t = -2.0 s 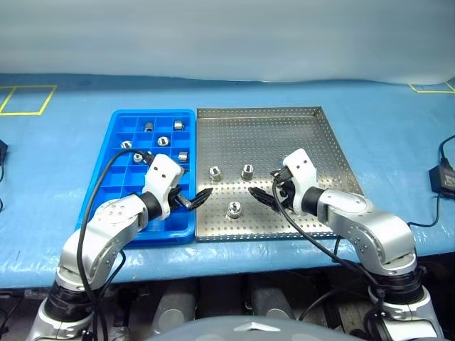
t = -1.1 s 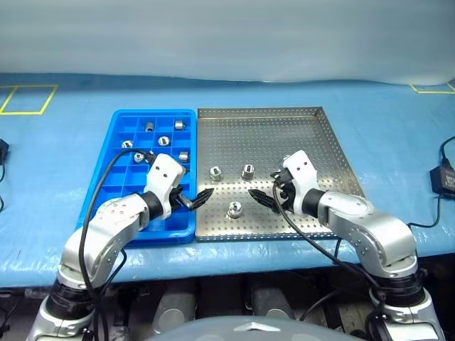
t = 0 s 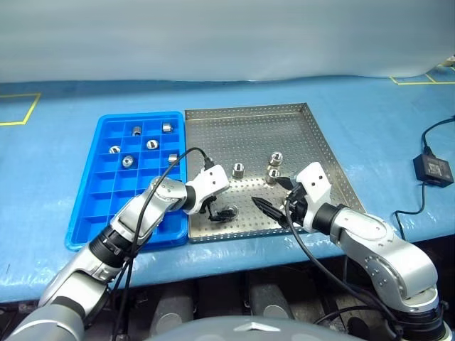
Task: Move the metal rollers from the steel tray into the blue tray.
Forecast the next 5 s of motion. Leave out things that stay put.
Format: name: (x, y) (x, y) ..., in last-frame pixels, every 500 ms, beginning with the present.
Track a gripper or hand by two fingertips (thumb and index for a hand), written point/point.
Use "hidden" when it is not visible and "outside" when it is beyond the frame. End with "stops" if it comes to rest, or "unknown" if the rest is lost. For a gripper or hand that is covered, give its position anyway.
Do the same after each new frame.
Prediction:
metal roller: (230, 212) (230, 210) (229, 207) (207, 169) (124, 168) (119, 167) (119, 171) (115, 175) (108, 178) stops
metal roller: hidden hidden hidden (209, 174) (221, 173) (223, 173) (219, 173) (214, 173) (208, 173) stops
metal roller: (238, 170) (237, 170) (238, 170) (240, 170) (253, 172) (255, 172) (251, 171) (246, 170) (240, 170) stops
left gripper: (235, 213)/(220, 198) (235, 210)/(229, 196) (234, 205)/(228, 195) (212, 169)/(205, 161) (128, 167)/(116, 165) (123, 165)/(112, 166) (181, 163)/(169, 156) (221, 165)/(209, 153) (221, 174)/(208, 163) (218, 175)/(207, 165) (215, 171)/(210, 163)
right gripper: (252, 197)/(274, 178) (251, 194)/(274, 176) (249, 193)/(272, 176) (242, 202)/(260, 184) (229, 196)/(248, 177) (230, 193)/(250, 173) (234, 193)/(255, 173) (238, 194)/(260, 175) (241, 193)/(264, 175) (238, 192)/(261, 173) (235, 190)/(259, 171)
hand on the right: outside outside (427, 278)/(419, 272) (417, 269)/(409, 264) (432, 293)/(415, 290) (432, 295)/(416, 291) (428, 290)/(415, 286) (423, 283)/(410, 280) (418, 274)/(407, 274) stops

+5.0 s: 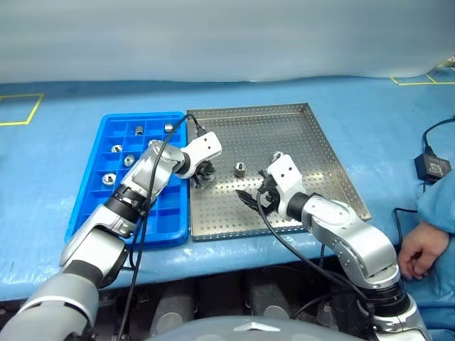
left gripper: (215, 171)/(210, 163) (217, 161)/(210, 153) (213, 164)/(203, 149) (210, 173)/(199, 160) (210, 170)/(204, 161) (211, 170)/(205, 161) (211, 169)/(205, 161) (212, 171)/(206, 161) (204, 177)/(199, 166) (208, 173)/(205, 165) (206, 166)/(202, 156)
right gripper: (235, 190)/(259, 171) (233, 189)/(256, 170) (230, 190)/(252, 172) (228, 190)/(252, 171) (229, 190)/(252, 171) (229, 189)/(252, 170) (228, 187)/(252, 168) (227, 186)/(252, 167) (227, 186)/(250, 167) stops

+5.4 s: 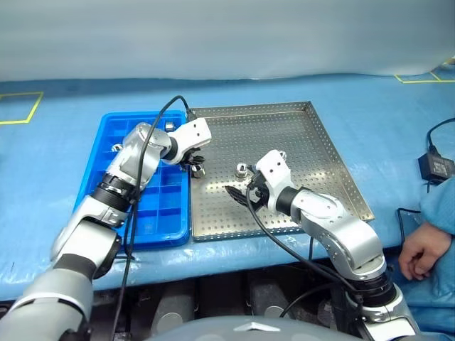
metal roller: hidden hidden hidden (105, 180) (105, 180) hidden hidden hidden (95, 186) (96, 185) (98, 183)
metal roller: (198, 170) (198, 170) (196, 169) (195, 168) (195, 168) (195, 168) (192, 168) (186, 169) (185, 168) (189, 165) (197, 154)
metal roller: (242, 170) (242, 170) (241, 170) (240, 170) (240, 170) (239, 170) (236, 169) (230, 169) stops
left gripper: (205, 160)/(199, 149) (199, 167)/(195, 155) (196, 170)/(195, 159) (193, 173)/(196, 162) (196, 172)/(196, 162) (195, 172)/(193, 161) (190, 175)/(191, 161) (186, 177)/(187, 162) (187, 174)/(186, 162) (192, 171)/(191, 159) (204, 160)/(199, 146)
hand on the right: (418, 273)/(408, 278) (418, 272)/(408, 277) (416, 270)/(407, 276) (415, 269)/(406, 274) (416, 270)/(407, 276) (415, 269)/(406, 275) (412, 265)/(403, 271) (406, 257)/(397, 263) (403, 253)/(395, 259) (405, 254)/(396, 261) (409, 259)/(400, 265)

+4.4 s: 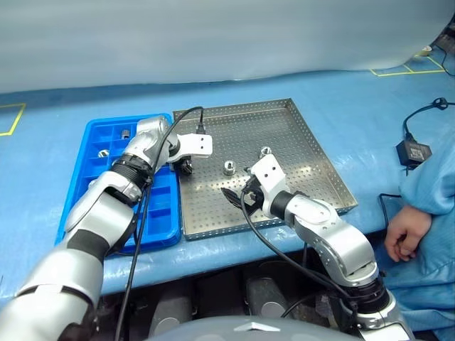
metal roller: (95, 185) (98, 183) hidden (128, 167) (132, 166) (129, 167) (120, 171) (99, 183) (87, 190) (86, 191) (95, 184)
metal roller: (186, 167) (202, 155) (175, 148) (141, 178) (121, 206) hidden hidden (91, 234) (81, 243) (80, 244) hidden
metal roller: (229, 168) (232, 168) hidden hidden hidden hidden (252, 170) (234, 169) (223, 168) (220, 166) (203, 162)
metal roller: hidden hidden hidden (291, 177) (296, 179) hidden hidden (262, 170) (258, 170) (257, 170) hidden
left gripper: (188, 173)/(187, 162) (208, 162)/(205, 148) (186, 152)/(174, 141) (152, 177)/(137, 171) (130, 201)/(115, 200) (164, 185)/(147, 179) (227, 153)/(205, 138) (236, 168)/(219, 154) (235, 173)/(223, 161) (231, 170)/(220, 160) (216, 166)/(202, 154)
right gripper: (221, 188)/(244, 169) (220, 188)/(244, 169) (210, 188)/(231, 166) (205, 189)/(223, 167) (203, 190)/(219, 168) (212, 188)/(231, 167) (230, 185)/(252, 166) (242, 189)/(267, 171) (248, 190)/(274, 172) (245, 189)/(271, 172) (223, 193)/(245, 171)
hand on the right: (404, 254)/(395, 260) (407, 257)/(398, 264) (414, 266)/(405, 273) (425, 282)/(415, 288) (435, 299)/(423, 304) (434, 298)/(422, 302) (427, 288)/(416, 291) (410, 262)/(397, 258) (400, 243)/(387, 242) (397, 237)/(387, 239) (405, 246)/(400, 253)

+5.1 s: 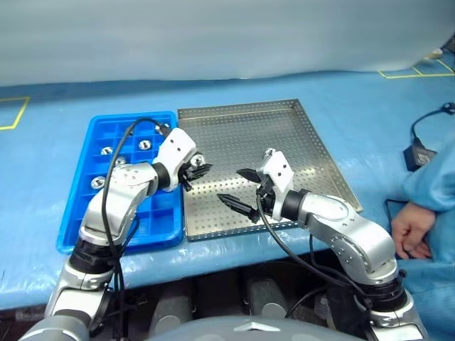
metal roller: (98, 183) hidden hidden (114, 173) (112, 174) (112, 174) (112, 174) (112, 174) hidden hidden hidden
metal roller: (198, 161) (142, 185) (137, 189) (132, 194) (129, 196) (128, 197) (128, 196) (184, 158) (226, 175) (237, 182) (242, 181)
metal roller: hidden (289, 176) (286, 173) (282, 170) (279, 170) (276, 173) (274, 175) (254, 163) (207, 157) (185, 157) (182, 162)
left gripper: (212, 165)/(197, 153) (154, 184)/(137, 178) (186, 182)/(167, 170) (219, 180)/(196, 163) (230, 180)/(206, 161) (227, 179)/(204, 161) (225, 179)/(201, 162) (213, 181)/(188, 165) (180, 177)/(148, 167) (175, 174)/(143, 166) (183, 175)/(151, 166)
right gripper: (217, 195)/(237, 171) (215, 188)/(233, 168) (234, 179)/(254, 164) (254, 170)/(275, 159) (265, 168)/(286, 161) (266, 172)/(284, 167) (267, 174)/(282, 172) (239, 162)/(257, 158) (194, 160)/(211, 150) (184, 156)/(201, 145) (195, 151)/(213, 141)
hand on the right: (407, 249)/(404, 258) (430, 278)/(422, 285) (425, 274)/(418, 282) (420, 269)/(414, 278) (364, 250)/(358, 259) (233, 213)/(227, 217) (127, 190)/(120, 188) (186, 155)/(179, 154) (277, 143)/(264, 142) (373, 202)/(363, 199) (403, 245)/(399, 239)

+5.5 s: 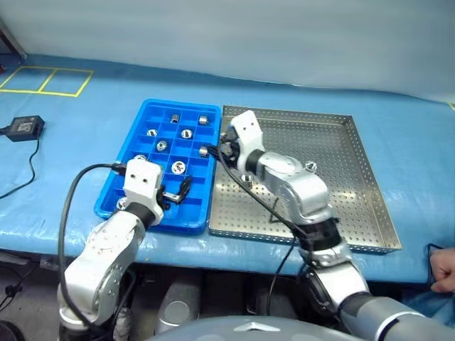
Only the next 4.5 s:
metal roller: (140, 160) (113, 171) (106, 176) (104, 179) (106, 177) (108, 175) (125, 167) hidden (119, 169) (110, 175)
metal roller: (124, 204) (102, 220) (96, 225) (94, 228) hidden hidden hidden hidden (105, 217) (97, 224)
metal roller: (247, 181) (226, 179) (219, 178) (217, 179) (212, 175) (204, 166) (149, 177) hidden (134, 191) (125, 196)
metal roller: (178, 168) (155, 173) hidden (149, 177) hidden hidden (171, 169) (170, 169) (166, 170) (154, 175)
left gripper: (191, 176)/(159, 166) (222, 178)/(198, 166) (225, 180)/(208, 168) (223, 185)/(211, 173) (219, 181)/(206, 169) (213, 170)/(197, 160) (158, 180)/(141, 175) (160, 173)/(130, 167) (212, 176)/(187, 164) (243, 180)/(222, 165)
right gripper: (206, 147)/(225, 136) (235, 180)/(251, 166) (232, 187)/(248, 172) (229, 185)/(246, 170) (228, 189)/(243, 174) (226, 196)/(240, 180) (217, 197)/(229, 181) (217, 197)/(228, 180) (258, 174)/(277, 162) (287, 177)/(310, 170)
hand on the right: (433, 288)/(435, 280) (408, 258)/(411, 248) (400, 247)/(403, 237) (397, 243)/(399, 233) (399, 246)/(401, 236) (402, 249)/(405, 239) (415, 266)/(419, 256) (419, 271)/(423, 261) (424, 264)/(421, 255) (358, 189)/(355, 188)

